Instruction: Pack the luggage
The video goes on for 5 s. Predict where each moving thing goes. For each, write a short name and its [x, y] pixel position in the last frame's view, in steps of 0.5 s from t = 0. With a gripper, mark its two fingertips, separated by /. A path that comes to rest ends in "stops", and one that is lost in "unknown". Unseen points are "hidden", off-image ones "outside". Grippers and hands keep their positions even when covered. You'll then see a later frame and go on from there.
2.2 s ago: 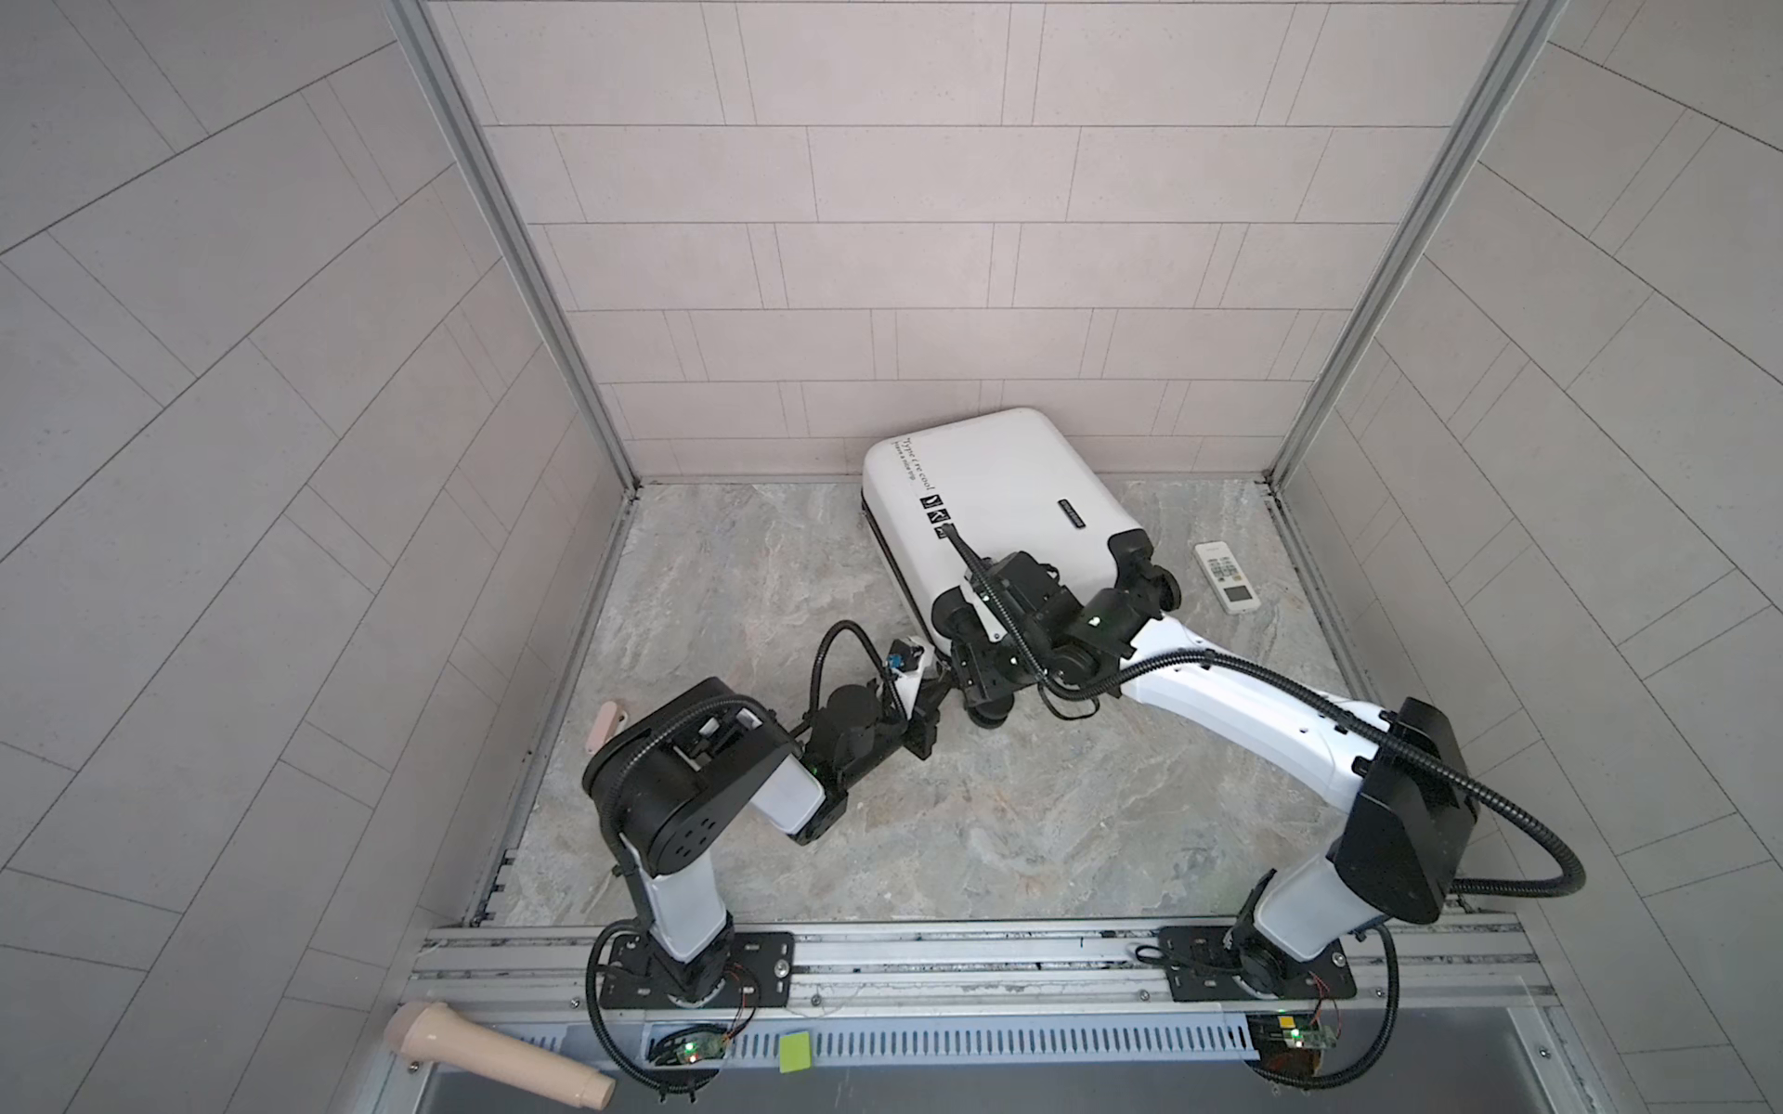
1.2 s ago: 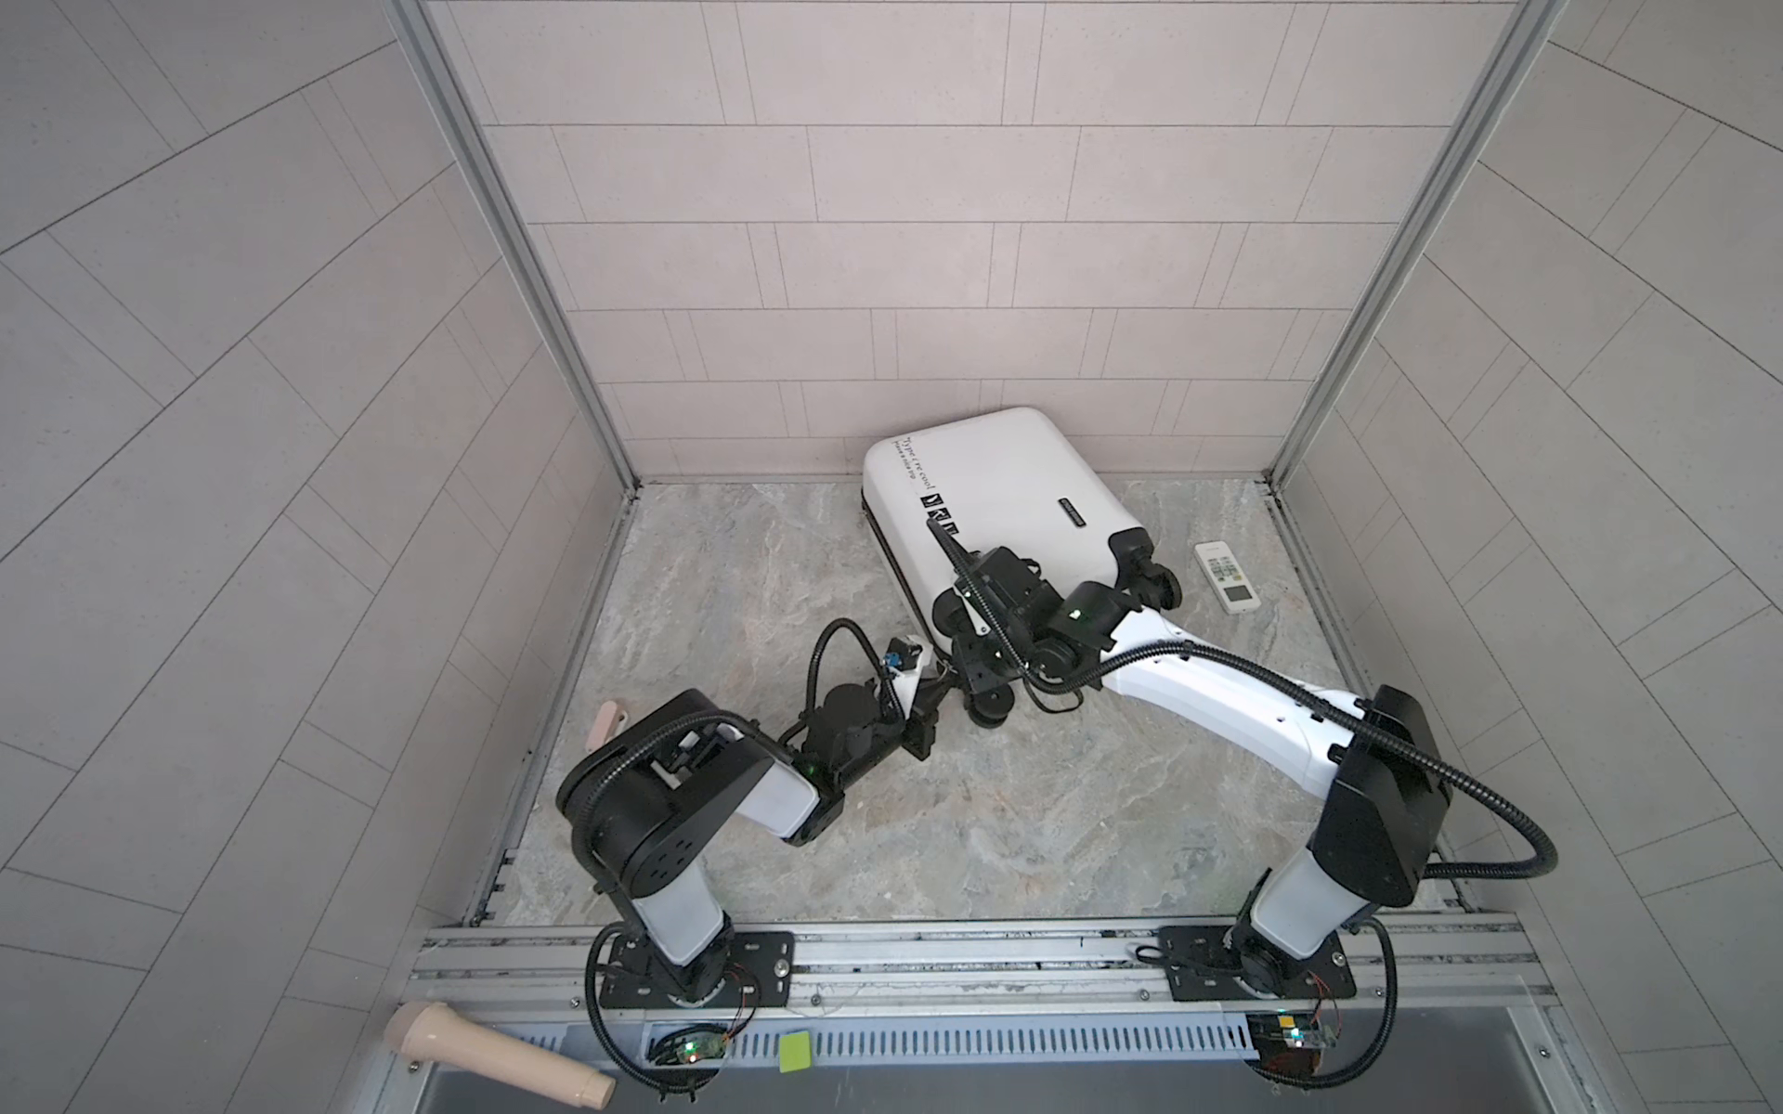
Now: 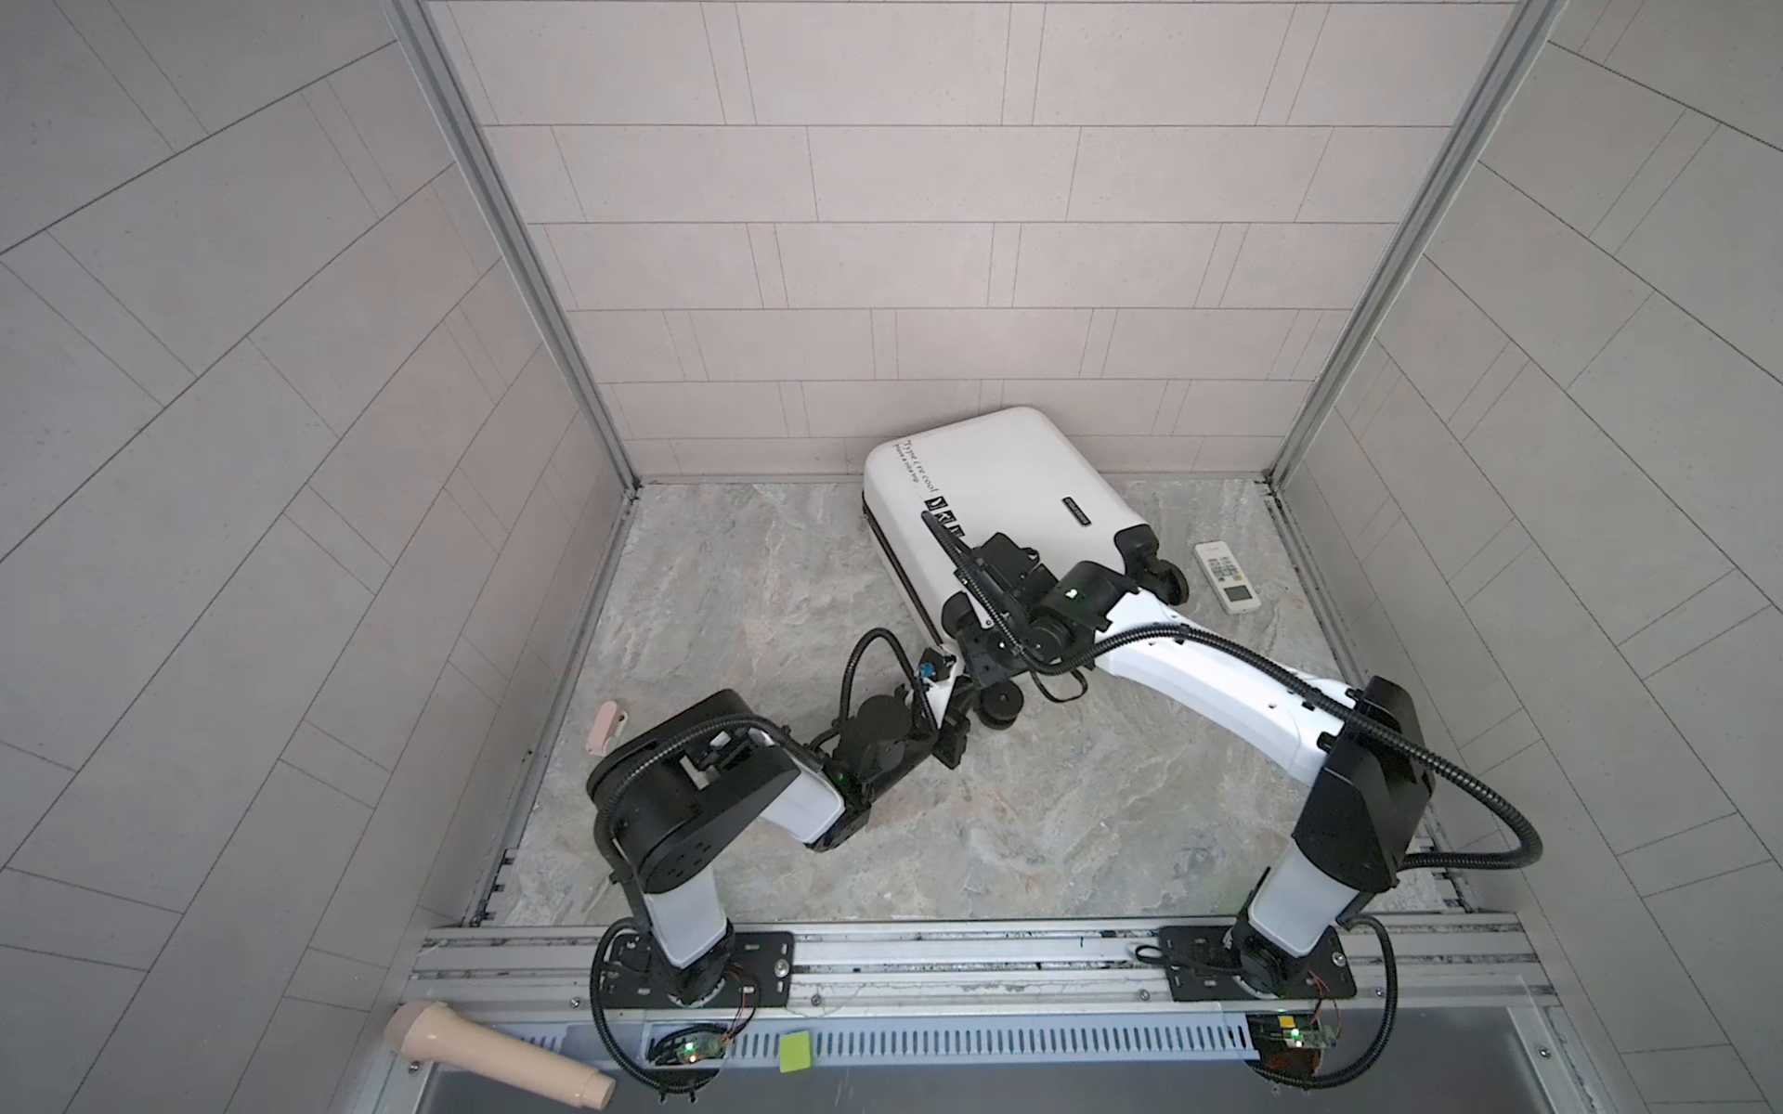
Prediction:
white hard-shell suitcase: [1011, 546] [1011, 546] [1011, 546] [1011, 546] [1010, 547] [1000, 553] [970, 561] [951, 565] stops
left gripper: [969, 682]/[975, 688] [969, 681]/[975, 686] [969, 680]/[975, 685] [970, 680]/[976, 685] [974, 684]/[980, 687] [981, 691]/[991, 697] [983, 694]/[1002, 704] [999, 691]/[1023, 703] [1038, 692]/[1067, 712] [1034, 696]/[1070, 723] [986, 672]/[1026, 691]
right gripper: [969, 652]/[1003, 668] [1086, 599]/[1094, 632] [1143, 570]/[1138, 612] [1133, 568]/[1131, 609] [1130, 569]/[1131, 608] [1119, 578]/[1123, 617] [1086, 600]/[1097, 637] [1064, 616]/[1078, 652] [1055, 624]/[1068, 660] stops

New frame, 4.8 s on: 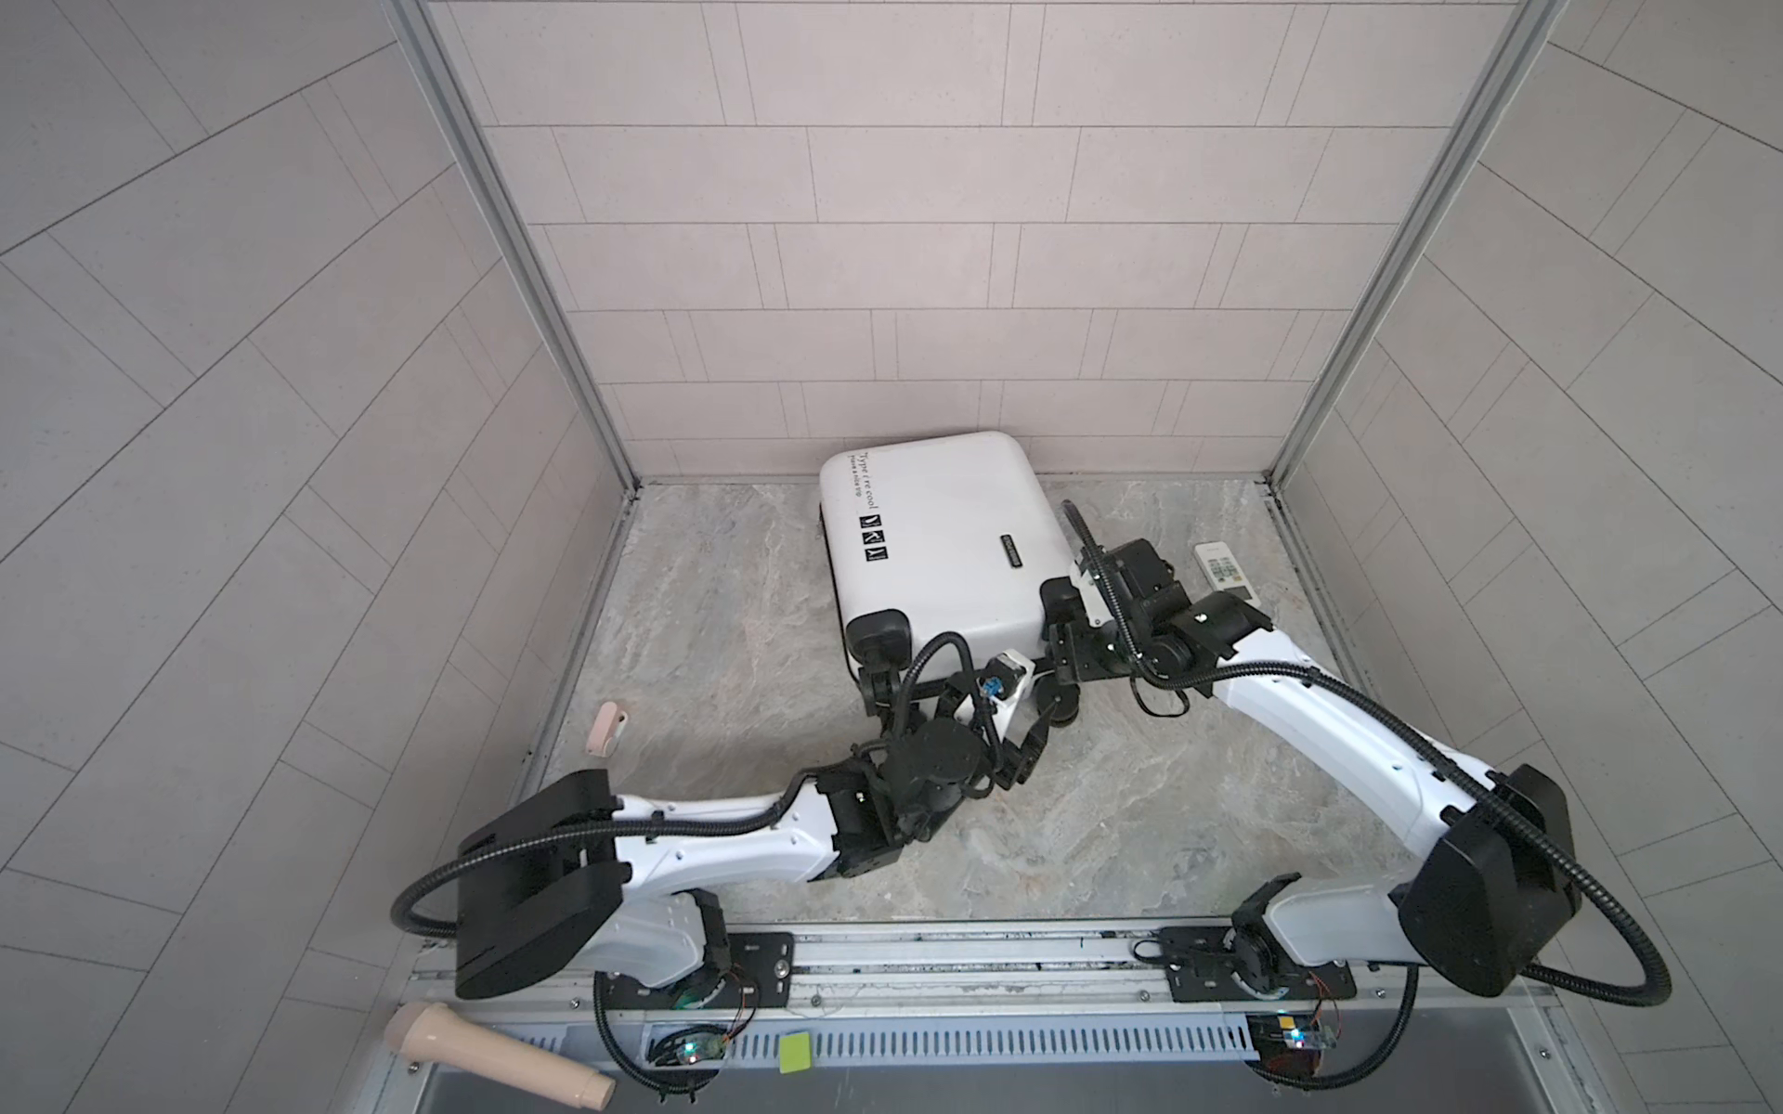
left gripper: [1014, 691]/[1050, 719] [944, 644]/[990, 651] [849, 658]/[906, 668] [860, 661]/[910, 673] [878, 663]/[922, 677] stops
right gripper: [1050, 632]/[1059, 668] [1066, 627]/[1069, 666] [1065, 631]/[1067, 668] [1056, 636]/[1061, 675] [1056, 638]/[1061, 677] [1064, 640]/[1069, 679] [1064, 649]/[1070, 688] [1039, 682]/[1045, 710] [1028, 705]/[1028, 730] [1014, 687]/[1018, 700] [1008, 679]/[1013, 684]

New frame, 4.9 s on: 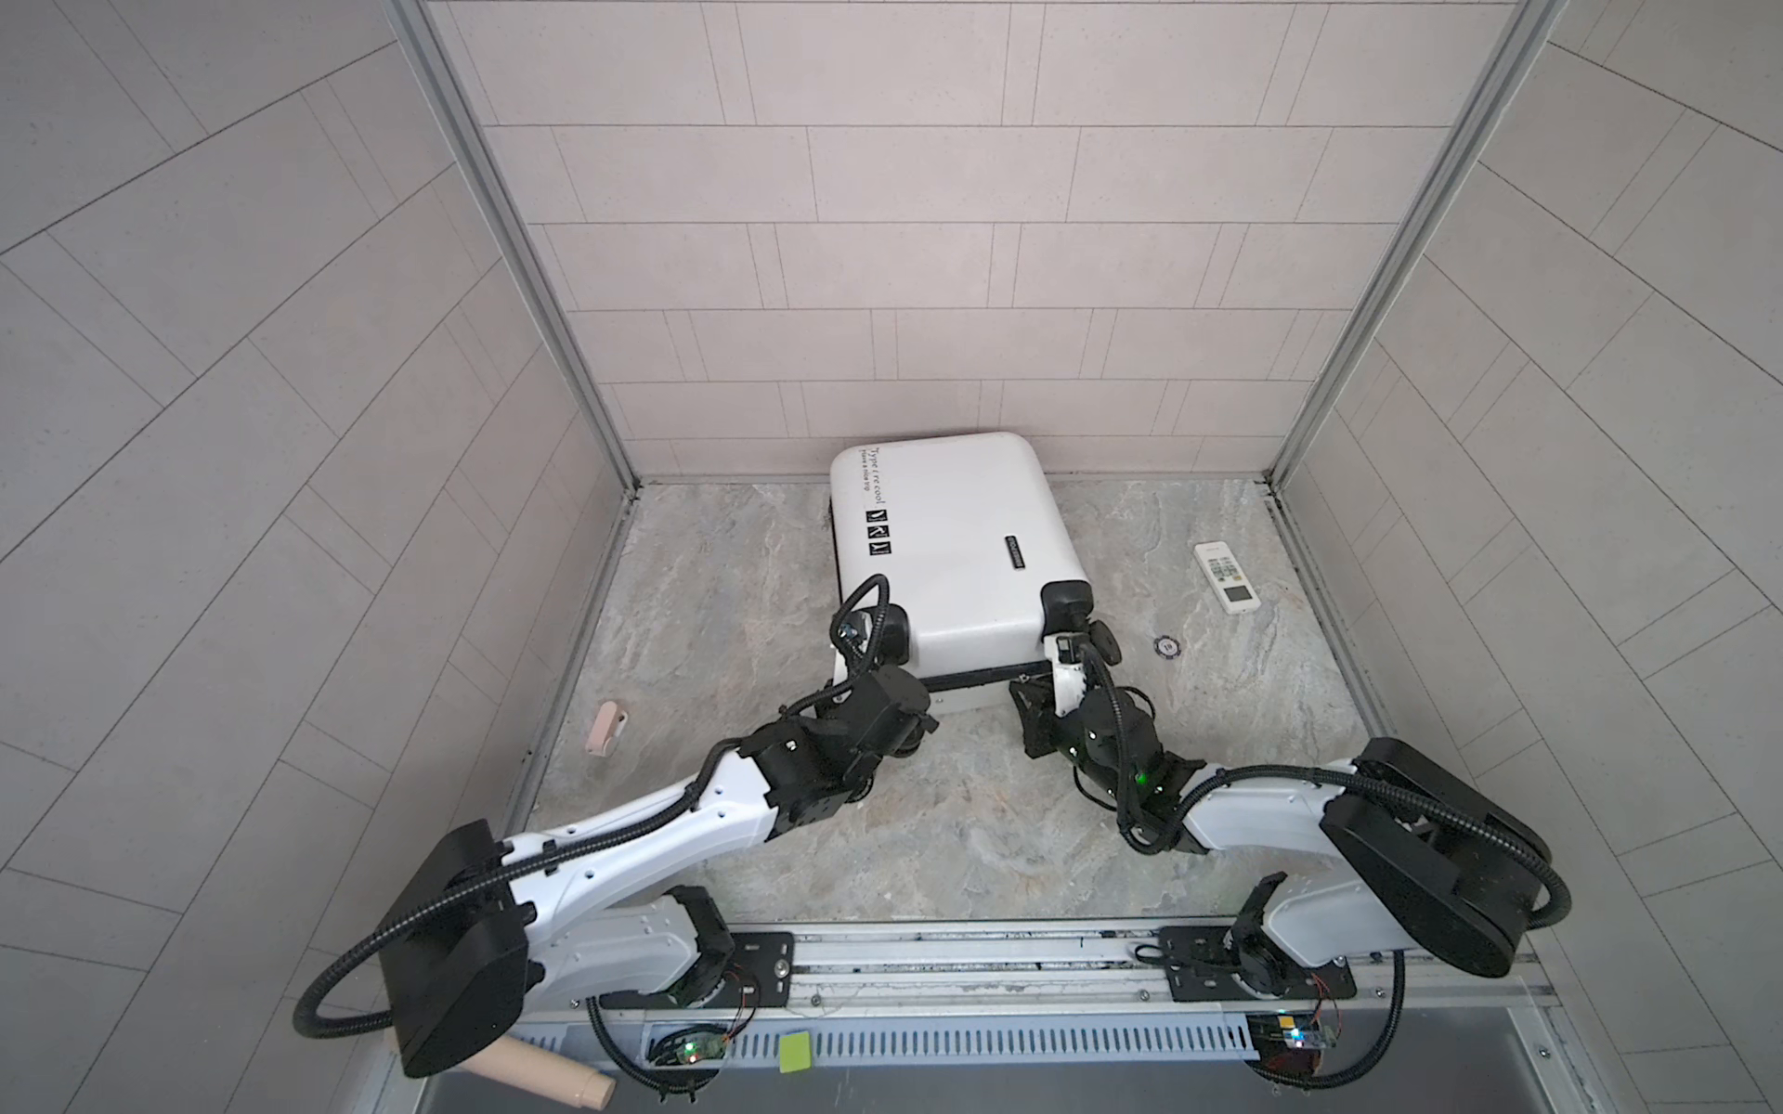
left gripper: [875, 657]/[914, 671] [876, 658]/[915, 672] [880, 662]/[919, 676] [878, 657]/[917, 670] [874, 652]/[913, 666] [868, 647]/[907, 661] [864, 643]/[903, 657] [851, 646]/[890, 660] [840, 643]/[880, 658] [818, 630]/[862, 647] [912, 645]/[954, 664]
right gripper: [1008, 680]/[1014, 685] [1010, 678]/[1015, 684] [1030, 684]/[1036, 690] [1057, 681]/[1062, 689] [1068, 668]/[1073, 676] [1069, 650]/[1073, 656] [1070, 632]/[1073, 638] [1059, 615]/[1060, 628] [1063, 605]/[1066, 613] [1069, 607]/[1072, 615] [1054, 618]/[1057, 631]

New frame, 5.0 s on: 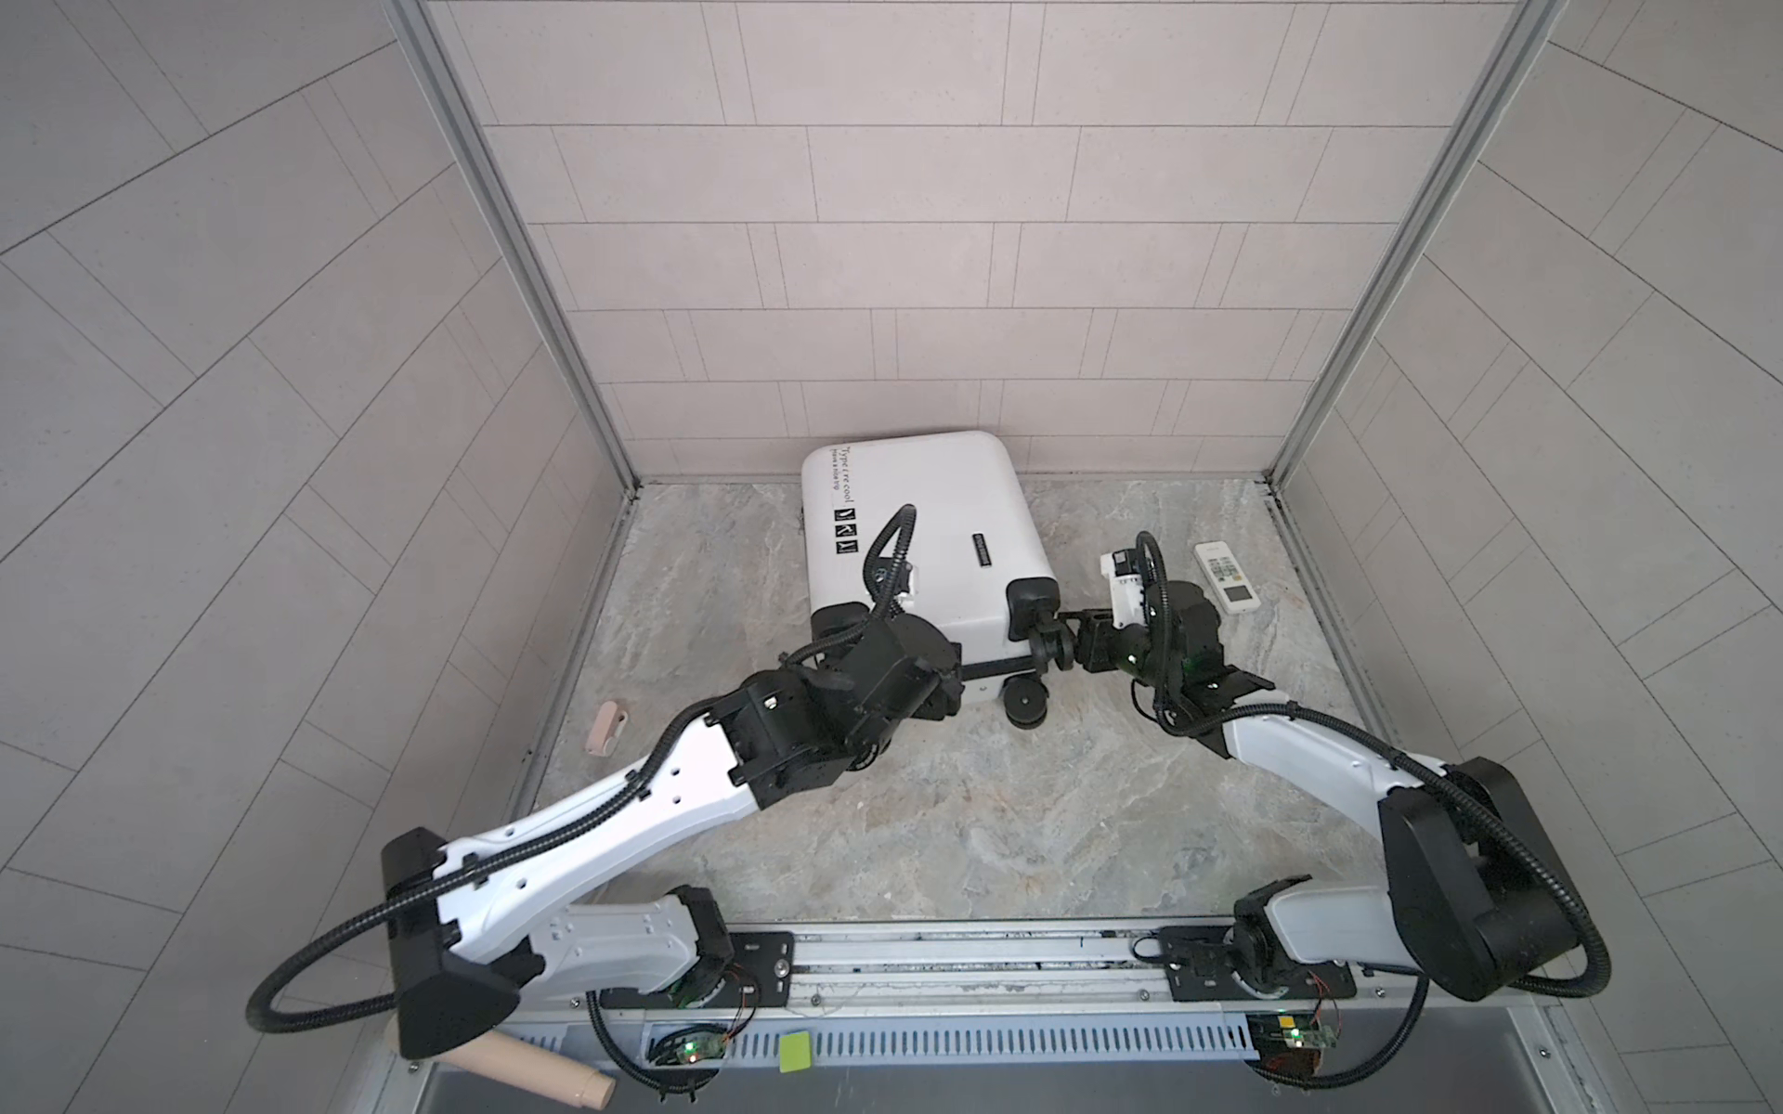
white hard-shell suitcase: [919, 568] [889, 560] stops
left gripper: [919, 646]/[961, 666] [953, 646]/[992, 663] [953, 649]/[989, 666] [961, 646]/[995, 666] [963, 644]/[996, 664] [964, 643]/[997, 663] [961, 645]/[995, 664] [955, 648]/[988, 667] stops
right gripper: [1053, 618]/[1056, 632] [1000, 654]/[1003, 663] [1024, 648]/[1027, 656] [1053, 674]/[1056, 682] [1048, 670]/[1051, 679] [1033, 667]/[1035, 675] [1007, 663]/[1010, 672] [996, 663]/[998, 673] stops

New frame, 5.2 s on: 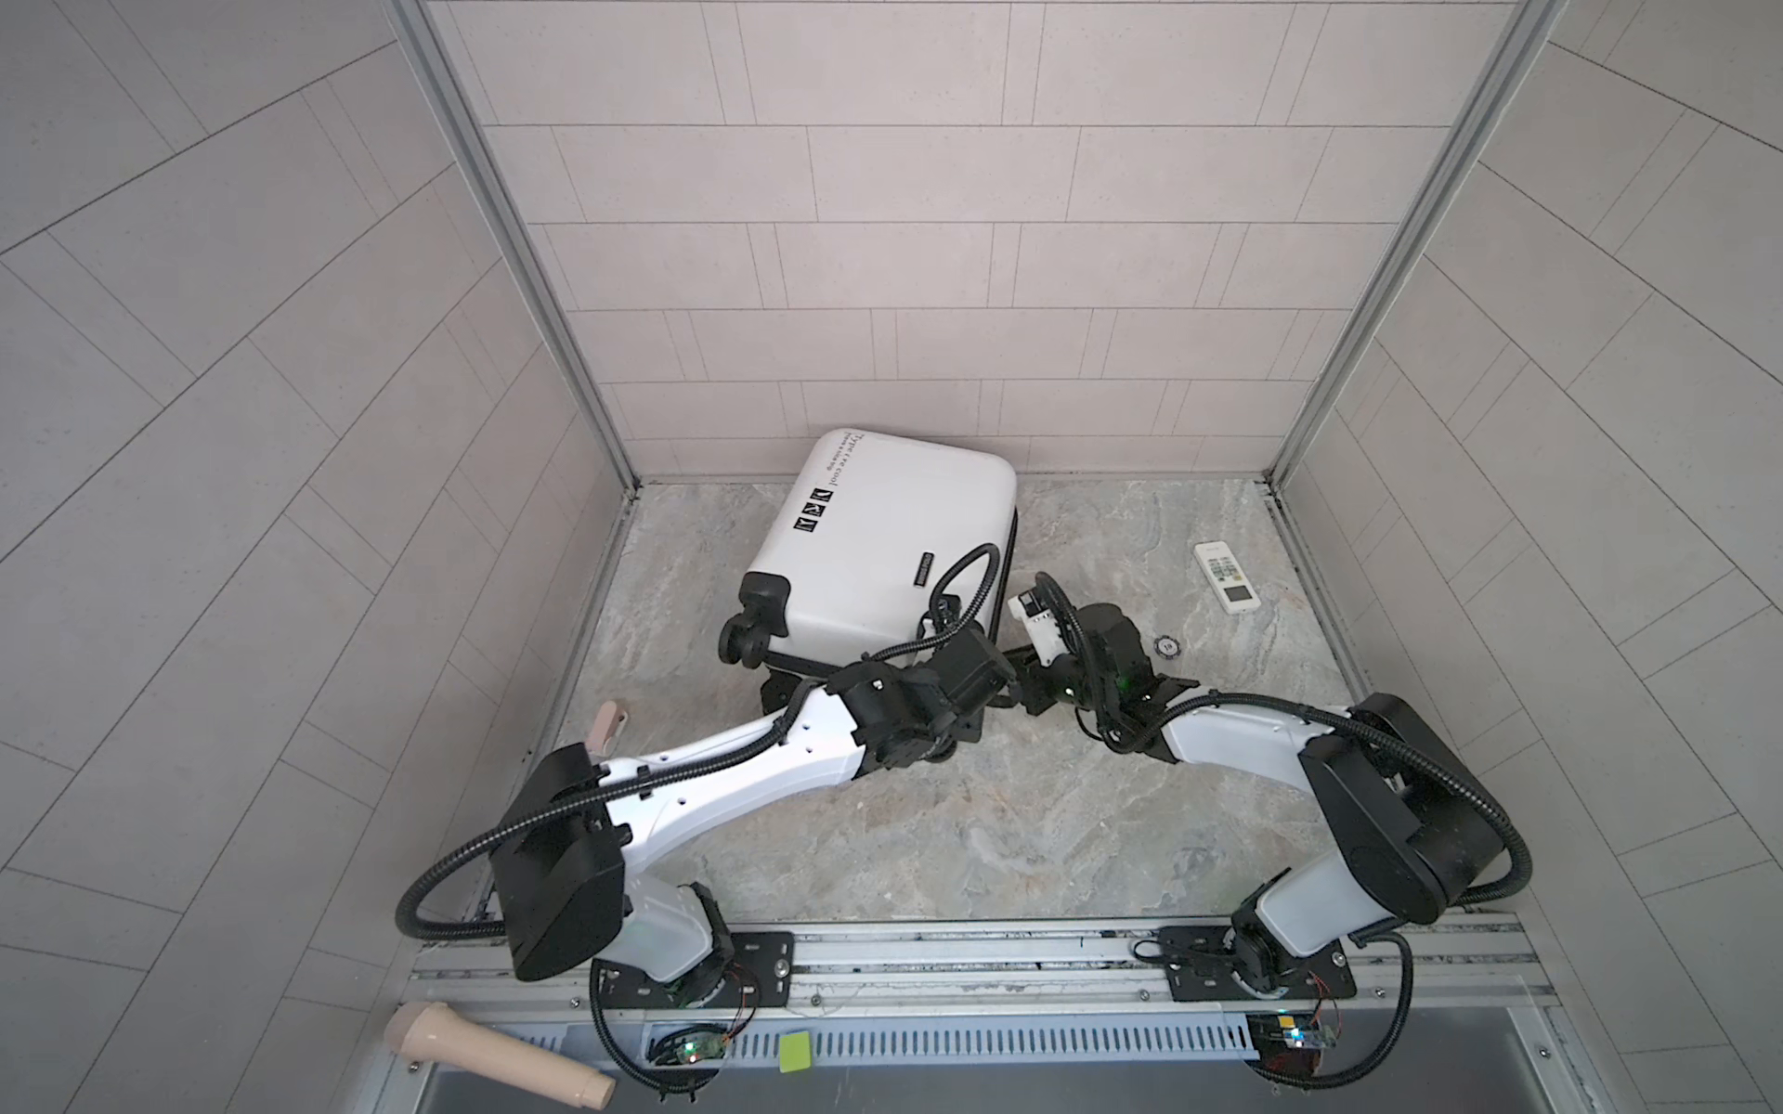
white hard-shell suitcase: [880, 563] [880, 564] [880, 565] [874, 572] [865, 578] [858, 581] [850, 586] stops
left gripper: [944, 652]/[978, 671] [943, 653]/[977, 672] [942, 654]/[975, 674] [928, 667]/[962, 686] [912, 678]/[945, 697] [897, 686]/[931, 705] [886, 692]/[919, 712] stops
right gripper: [995, 654]/[997, 663] [996, 647]/[998, 655] [997, 639]/[1000, 647] [1031, 631]/[1022, 643] [1078, 631]/[1050, 649] [1091, 639]/[1056, 661] [1047, 656]/[1011, 682] [969, 682]/[946, 709] [952, 682]/[933, 707] stops

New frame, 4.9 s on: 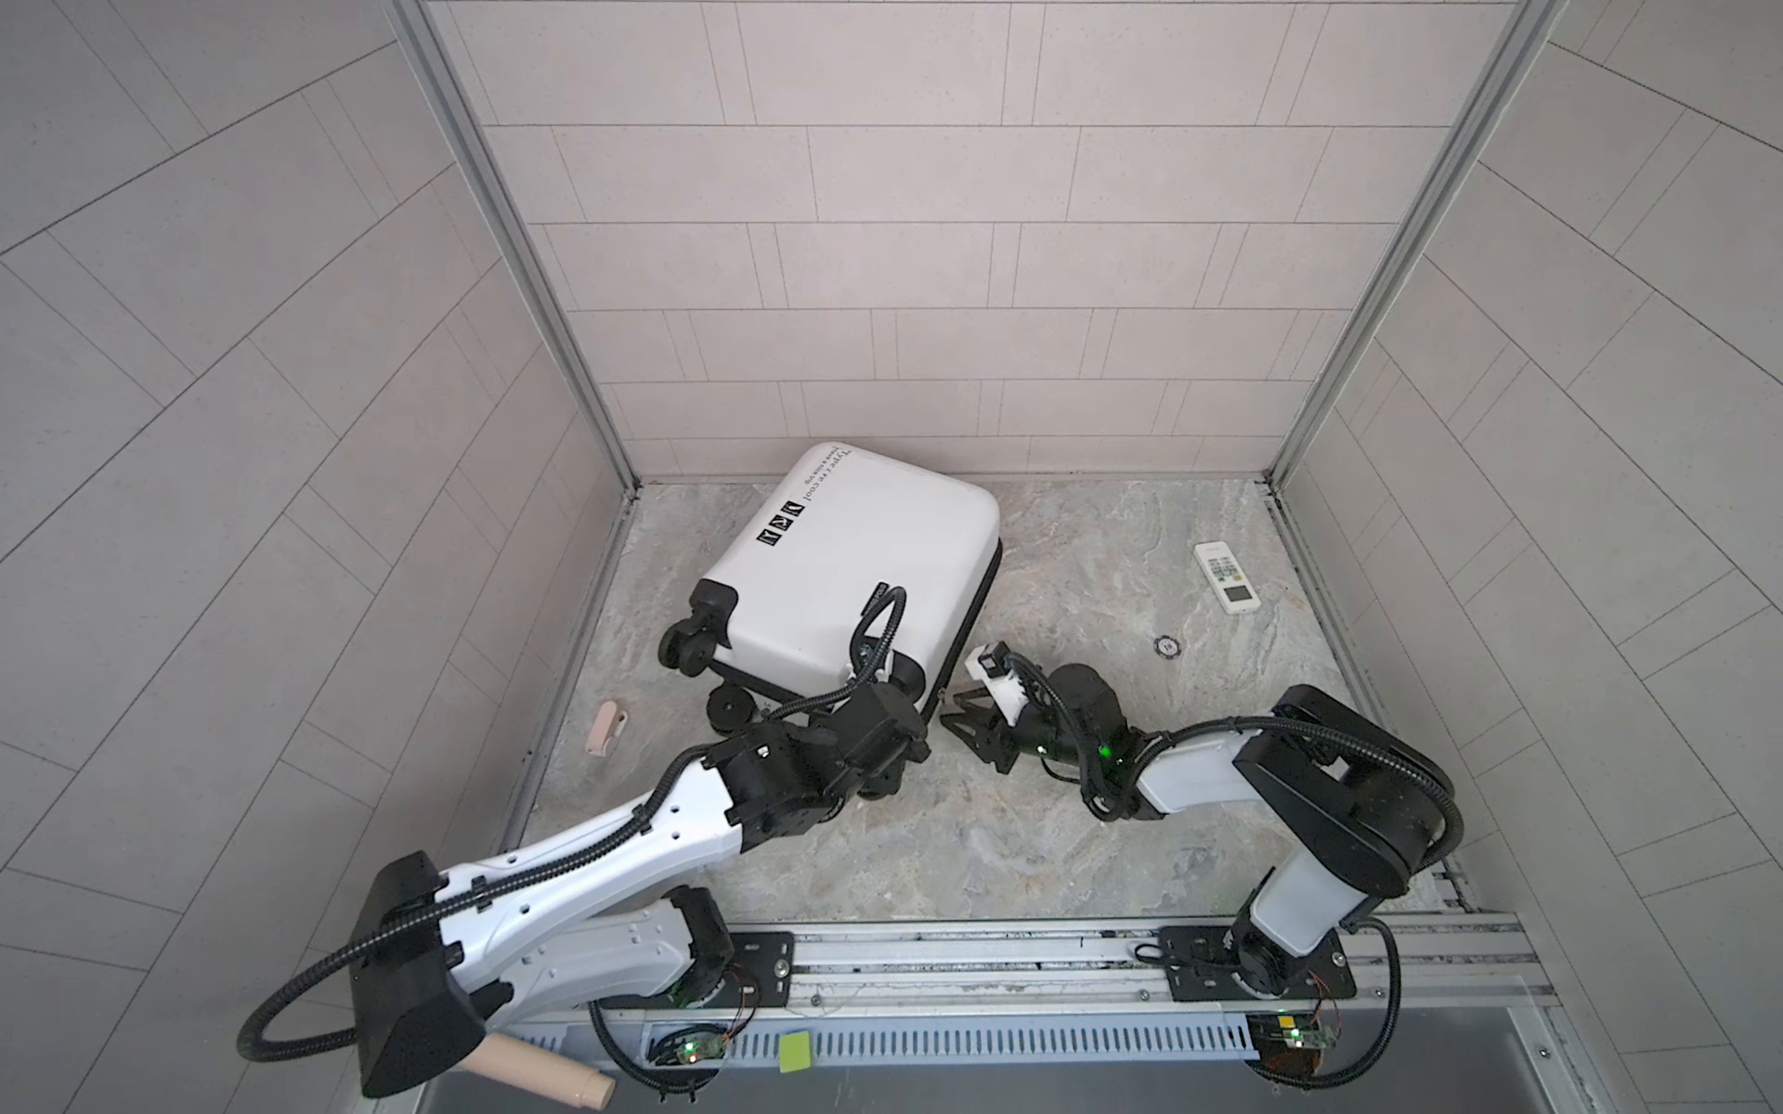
right gripper: [953, 696]/[939, 719] [950, 693]/[933, 719] [947, 691]/[933, 713] [945, 691]/[935, 709] [942, 693]/[938, 703] [942, 693]/[939, 702] [956, 677]/[954, 683] [971, 650]/[970, 658] [989, 622]/[989, 631] [1015, 587]/[1015, 595] [1028, 554]/[1028, 560]

